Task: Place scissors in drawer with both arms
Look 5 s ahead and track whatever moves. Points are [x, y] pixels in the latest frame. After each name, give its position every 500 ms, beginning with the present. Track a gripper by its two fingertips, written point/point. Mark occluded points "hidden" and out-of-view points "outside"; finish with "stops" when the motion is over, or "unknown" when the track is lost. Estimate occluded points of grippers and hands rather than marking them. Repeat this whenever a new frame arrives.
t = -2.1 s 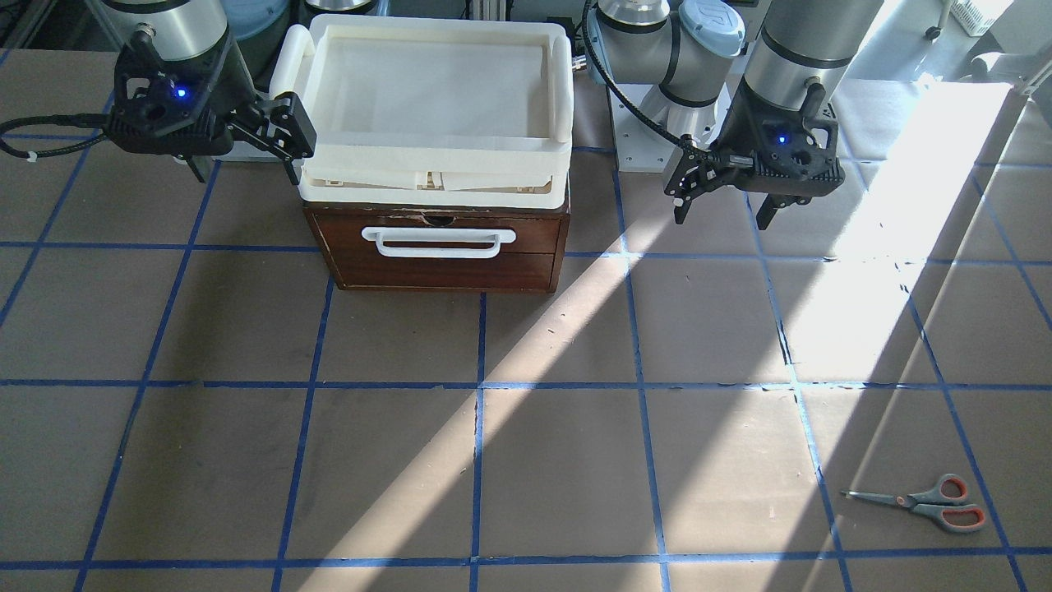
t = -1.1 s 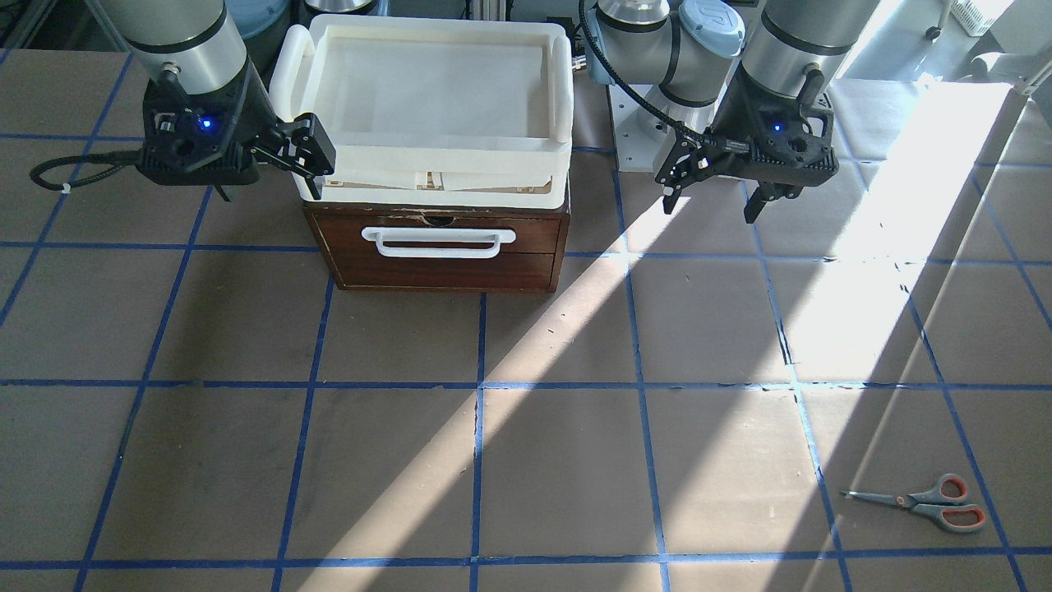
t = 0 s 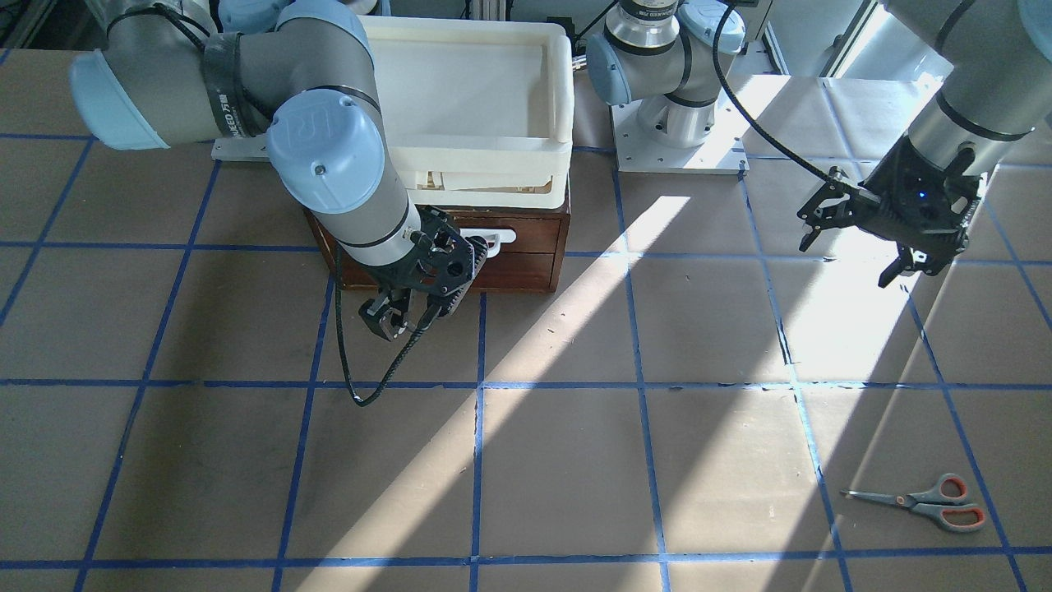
wooden drawer with white handle: [439, 225] [439, 225] [439, 225] [439, 225] [439, 227] [438, 232] [437, 236] [436, 250] [435, 265] [434, 279] [433, 293]
robot's left gripper: [874, 283]/[803, 250] [912, 338]/[849, 292] [940, 386]/[887, 333] [953, 425]/[911, 367] [960, 461]/[924, 400] [954, 492]/[919, 432] [946, 508]/[915, 448] [933, 512]/[907, 454] [926, 515]/[902, 457] stops
robot's right gripper: [447, 265]/[409, 322] [439, 273]/[422, 339] [447, 252]/[438, 315] [444, 244]/[444, 303] [441, 248]/[444, 305] [446, 258]/[445, 299] [441, 273]/[439, 314] [434, 305]/[431, 346] [437, 338]/[435, 380] [438, 366]/[436, 408] [431, 385]/[429, 427]

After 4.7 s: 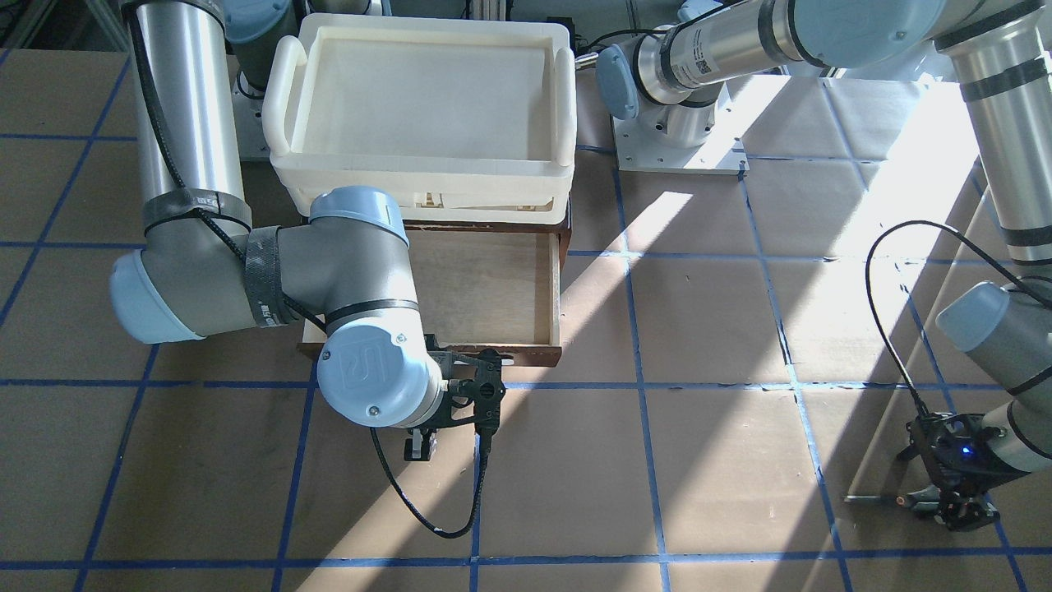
scissors with orange-grey handles: [929, 503] [929, 503] [922, 495] [914, 486] [905, 477] [849, 457] [783, 434] [709, 406] [618, 366] [528, 326] [504, 314]
robot's left gripper: [922, 516]/[900, 461] [920, 516]/[899, 465] [908, 502]/[902, 486] [903, 498]/[901, 492] [888, 491]/[886, 485] [844, 473]/[842, 467] [779, 453]/[778, 446] [685, 427]/[685, 421] [579, 386]/[580, 380] [506, 342]/[507, 337] [481, 325]/[483, 320]
robot's right gripper: [434, 376]/[432, 419] [432, 392]/[429, 434] [434, 403]/[431, 444] [436, 385]/[430, 451] [435, 360]/[422, 433] [417, 260]/[387, 328] [406, 165]/[352, 216] [371, 135]/[291, 159] [341, 136]/[256, 140] stops

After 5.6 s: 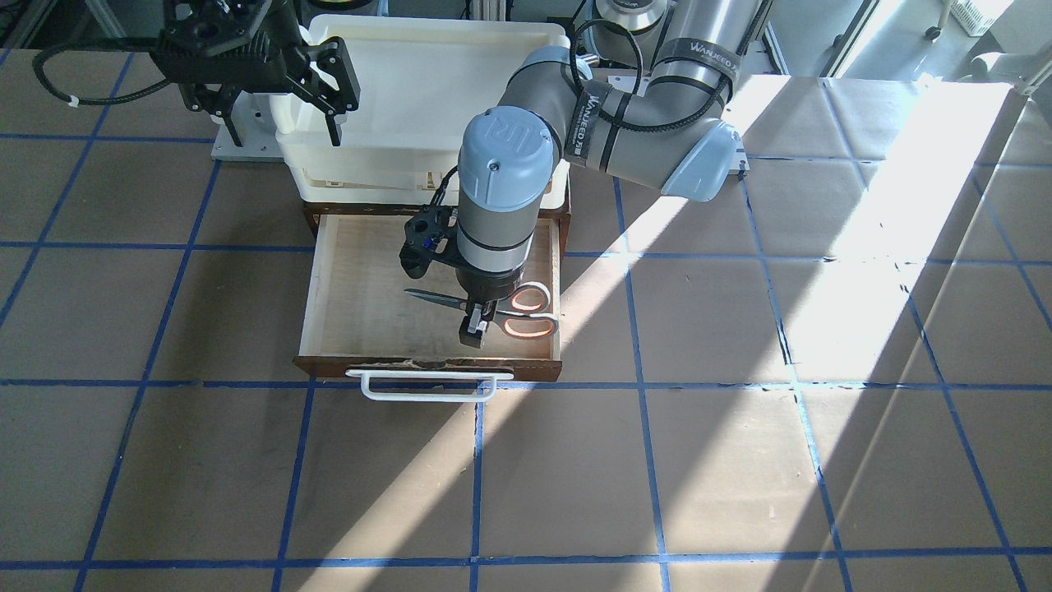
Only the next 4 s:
scissors with orange-grey handles: [495, 307] [486, 326] [480, 339] stops
robot's left gripper: [480, 324]/[482, 319] [474, 330]/[481, 310] [479, 319]/[483, 268] [510, 293]/[483, 244] [615, 283]/[544, 247] [699, 259]/[619, 246] [744, 244]/[666, 244] [753, 225]/[673, 225] [754, 222]/[674, 221]

